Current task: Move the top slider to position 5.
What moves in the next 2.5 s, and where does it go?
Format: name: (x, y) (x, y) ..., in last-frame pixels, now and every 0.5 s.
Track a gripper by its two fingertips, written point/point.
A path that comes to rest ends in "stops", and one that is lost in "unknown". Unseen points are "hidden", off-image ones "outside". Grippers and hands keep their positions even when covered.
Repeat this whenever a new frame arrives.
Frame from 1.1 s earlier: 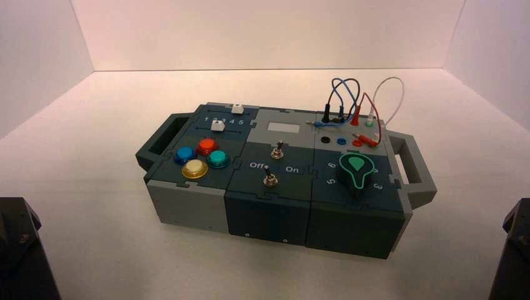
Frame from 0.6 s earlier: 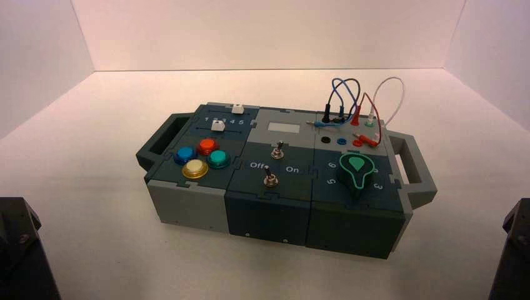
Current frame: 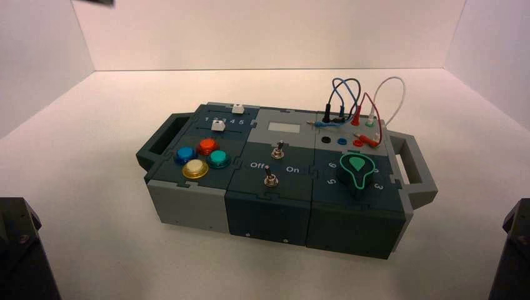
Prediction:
left gripper: outside (176, 70)/(179, 69) (215, 97)/(218, 96) (226, 104)/(229, 103) (231, 111)/(234, 110) (236, 113)/(238, 112)

